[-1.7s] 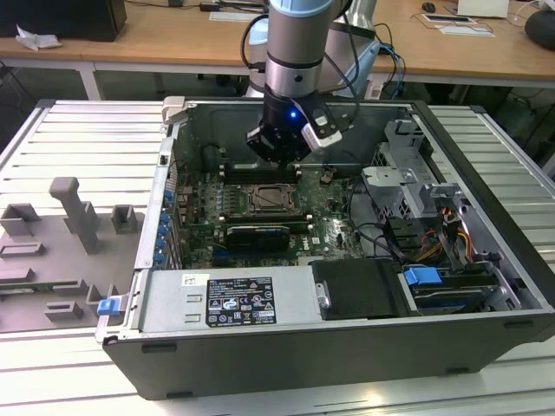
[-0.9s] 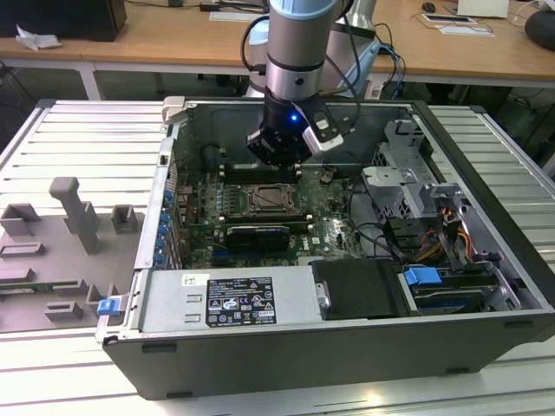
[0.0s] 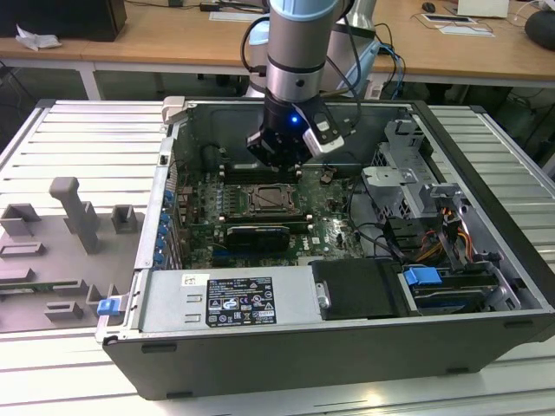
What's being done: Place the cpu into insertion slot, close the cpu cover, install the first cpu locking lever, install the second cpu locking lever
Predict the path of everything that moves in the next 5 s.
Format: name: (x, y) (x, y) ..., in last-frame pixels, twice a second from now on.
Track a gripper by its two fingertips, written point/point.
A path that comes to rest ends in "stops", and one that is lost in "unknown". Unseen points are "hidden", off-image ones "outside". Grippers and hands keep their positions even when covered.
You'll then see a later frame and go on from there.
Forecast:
gripper: (282, 181)/(281, 181) (282, 182)/(281, 182) (282, 184)/(282, 184) (283, 188)/(283, 188) (284, 193)/(284, 193) (283, 201)/(283, 201) (273, 204)/(273, 204) (265, 208)/(265, 208) (261, 210)/(261, 210) (256, 210)/(255, 210) (252, 211)/(251, 211)

